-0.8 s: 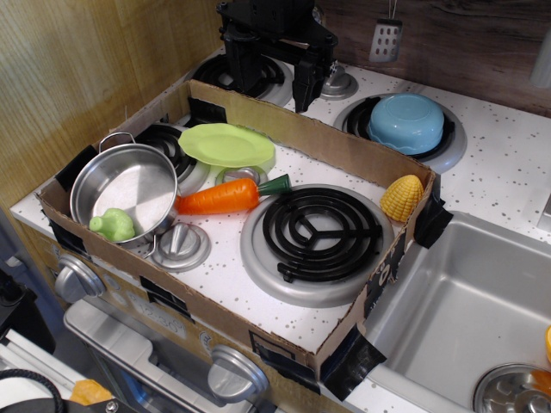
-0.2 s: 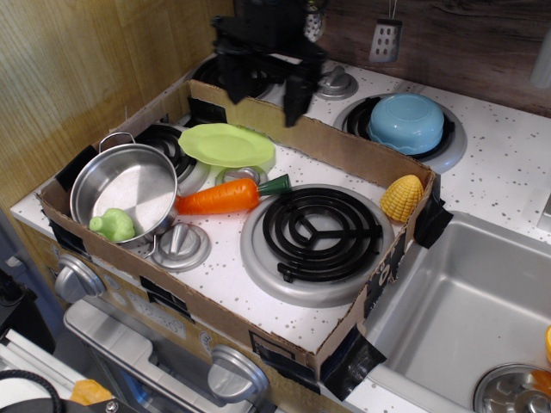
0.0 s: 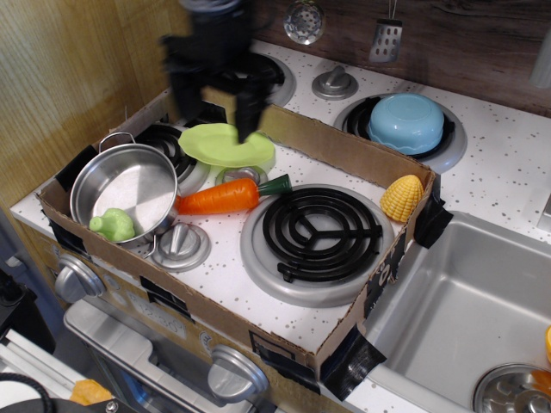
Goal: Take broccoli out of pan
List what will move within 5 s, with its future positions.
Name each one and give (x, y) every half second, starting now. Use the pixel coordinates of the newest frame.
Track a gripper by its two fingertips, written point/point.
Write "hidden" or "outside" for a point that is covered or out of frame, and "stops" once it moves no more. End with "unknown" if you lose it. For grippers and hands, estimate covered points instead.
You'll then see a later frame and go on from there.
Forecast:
green toy broccoli: (114, 225) (114, 225) (114, 225) (114, 225) (114, 226) (108, 213) (173, 203) (256, 196) (339, 189) (336, 215) (327, 229)
black robot gripper: (189, 120)/(242, 143) (117, 151)/(172, 173) (84, 182)/(137, 203) (88, 211)/(141, 230) (92, 221)/(139, 236) (88, 209)/(132, 226) (151, 201)/(198, 218) (232, 195)/(283, 211) (313, 190)/(367, 205) (304, 209)/(363, 225) (286, 202)/(356, 220)

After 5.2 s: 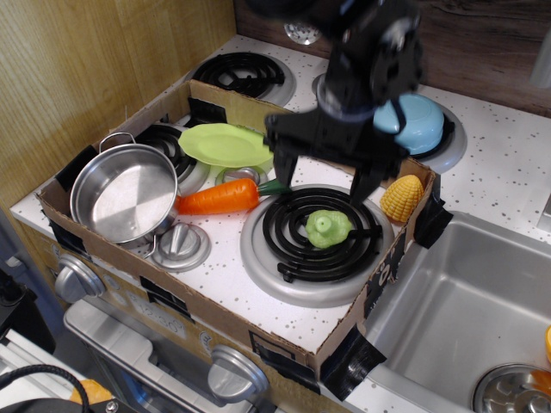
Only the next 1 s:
black robot gripper: (283, 187)/(356, 206) (279, 168)/(354, 186) (275, 149)/(351, 166)

